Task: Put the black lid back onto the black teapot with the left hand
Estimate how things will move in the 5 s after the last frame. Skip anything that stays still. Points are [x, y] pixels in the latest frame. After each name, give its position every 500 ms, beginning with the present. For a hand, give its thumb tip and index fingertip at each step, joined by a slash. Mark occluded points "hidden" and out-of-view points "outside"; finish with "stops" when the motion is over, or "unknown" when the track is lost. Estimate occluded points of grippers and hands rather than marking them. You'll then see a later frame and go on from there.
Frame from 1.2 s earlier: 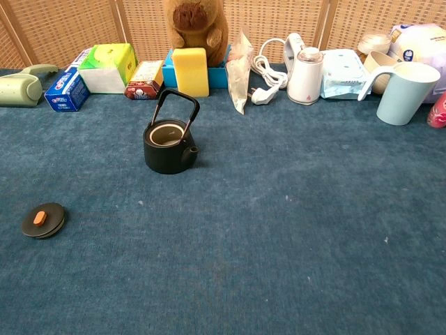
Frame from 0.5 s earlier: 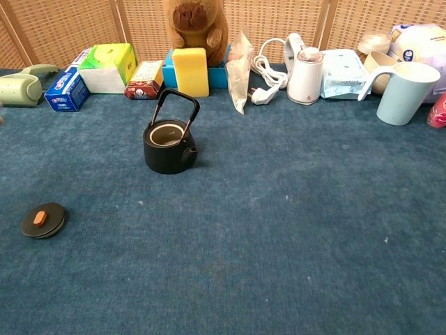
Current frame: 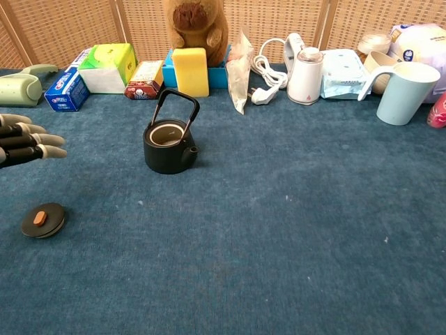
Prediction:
black lid with orange knob: [43, 221] [43, 221] [43, 221] [43, 221] [43, 221] [44, 220] [46, 220] [49, 198] [74, 148] [124, 117] [154, 120]
left robot hand: [0, 206]/[66, 154] [0, 227]/[88, 176] [0, 241]/[88, 193] [4, 242]/[74, 207] [13, 236]/[70, 211] [20, 232]/[69, 211] [25, 230]/[69, 211] [28, 209]/[72, 190] [54, 160]/[96, 140] [106, 128]/[143, 110] [139, 131]/[172, 114]

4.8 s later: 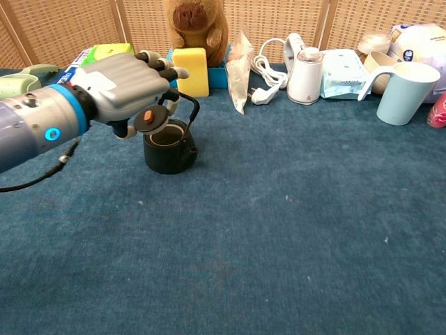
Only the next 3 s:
black lid with orange knob: [151, 119] [158, 121] [160, 121] [162, 125] [165, 131] stops
left robot hand: [136, 130]/[169, 113] [143, 132]/[175, 115] [145, 131]/[176, 115] [144, 135]/[176, 114] [142, 139]/[176, 112] [122, 125]/[161, 88] [75, 89]/[121, 35]

